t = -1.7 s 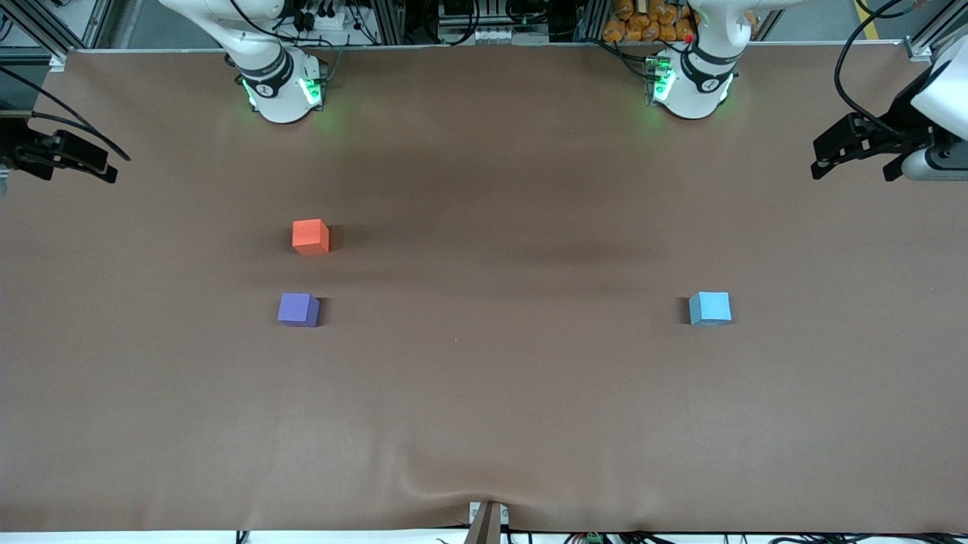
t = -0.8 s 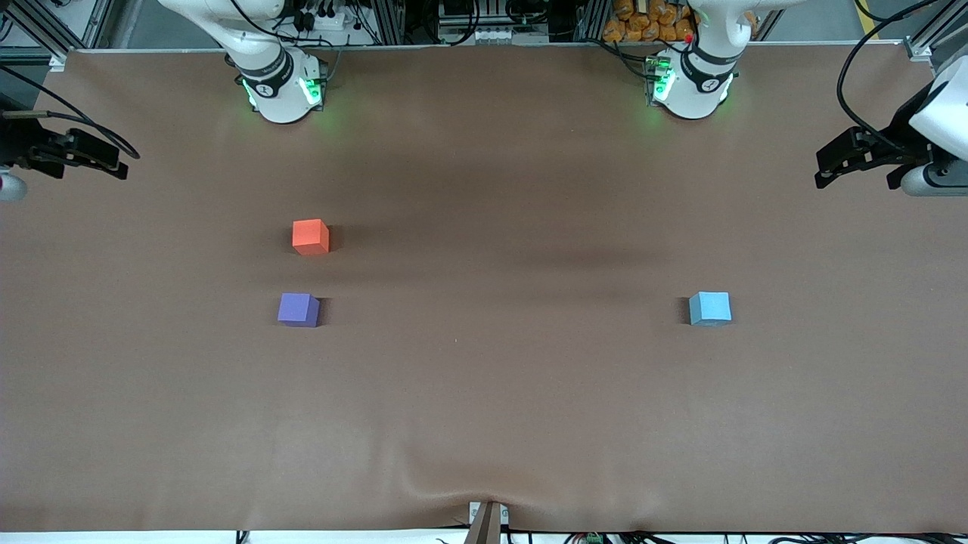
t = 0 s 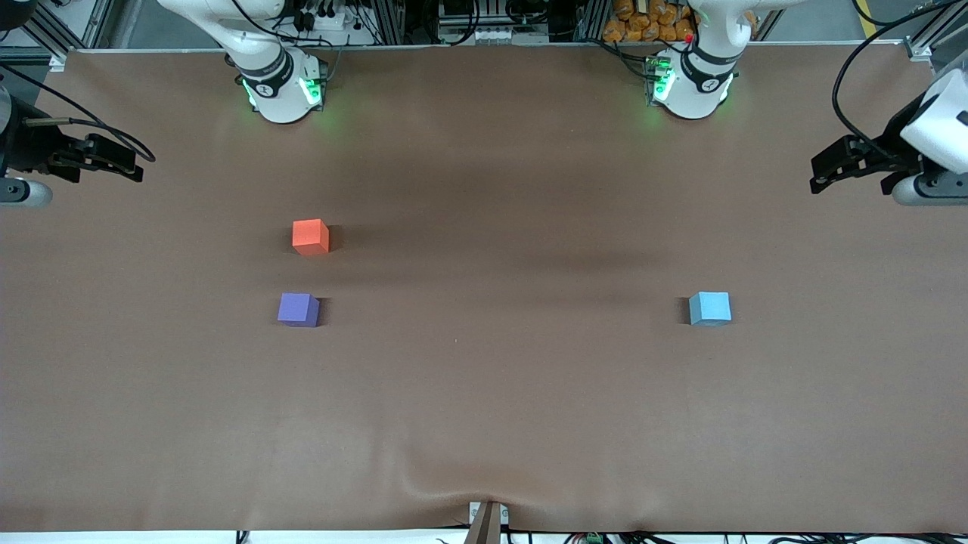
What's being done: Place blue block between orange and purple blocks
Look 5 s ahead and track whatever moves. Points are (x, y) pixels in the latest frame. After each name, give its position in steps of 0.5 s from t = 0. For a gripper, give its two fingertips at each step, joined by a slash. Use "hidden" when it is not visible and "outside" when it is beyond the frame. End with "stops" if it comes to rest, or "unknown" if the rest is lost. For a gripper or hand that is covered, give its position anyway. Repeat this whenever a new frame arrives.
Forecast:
light blue block: (709, 308) (709, 308) (709, 308) (709, 308) (709, 308) (700, 310) (681, 314) hidden hidden hidden (442, 260)
robot's left gripper: (814, 189)/(879, 189) (766, 254)/(821, 255) (710, 294)/(754, 297) (696, 304)/(737, 310) (695, 302)/(736, 308) (699, 305)/(726, 309) (663, 311)/(689, 314) (541, 292)/(567, 294) (450, 263)/(475, 263) (429, 253)/(454, 253) (412, 256)/(454, 256)

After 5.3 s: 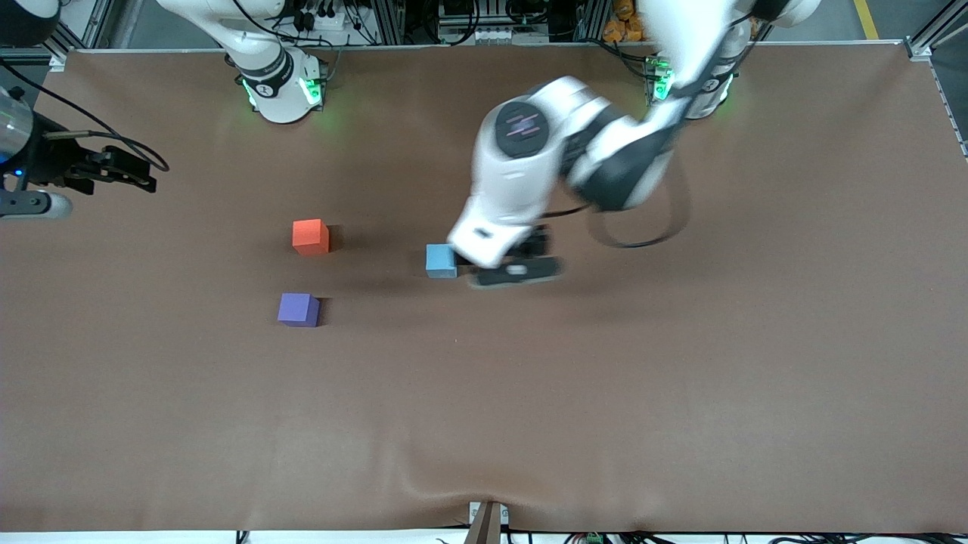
light blue block: (442, 260) (442, 260) (442, 260) (442, 260) (442, 260) (442, 260) (431, 269) (420, 278) (366, 290) (308, 283) (295, 268)
robot's left gripper: (474, 269)/(524, 261) (678, 261)/(739, 249) (791, 241)/(856, 233) (803, 224)/(867, 216) (811, 224)/(876, 217) (814, 225)/(878, 218) (810, 225)/(873, 218) (805, 225)/(868, 219) stops
robot's right gripper: (96, 189)/(153, 186) (173, 207)/(226, 200) (352, 229)/(400, 221) (404, 262)/(445, 256) (417, 263)/(456, 260) (423, 259)/(461, 257) (429, 258)/(463, 255) (422, 268)/(447, 268) (345, 289)/(372, 290) (283, 283)/(308, 284) (280, 264)/(306, 263)

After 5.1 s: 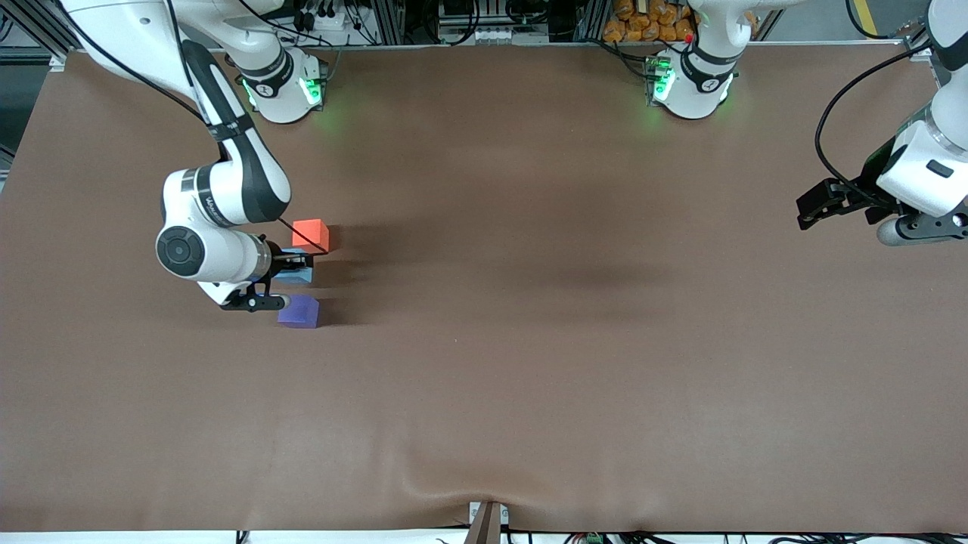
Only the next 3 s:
robot's left gripper: (803, 225)/(865, 219) (801, 225)/(863, 219) (801, 225)/(862, 219) (800, 226)/(862, 220) (800, 226)/(862, 220) (802, 219)/(865, 213) (811, 197)/(874, 193)
robot's right gripper: (280, 262)/(305, 262) (285, 261)/(310, 261) (292, 268)/(317, 267) (267, 272)/(306, 271) (158, 259)/(204, 257) (45, 197)/(105, 196) (38, 191)/(101, 191)

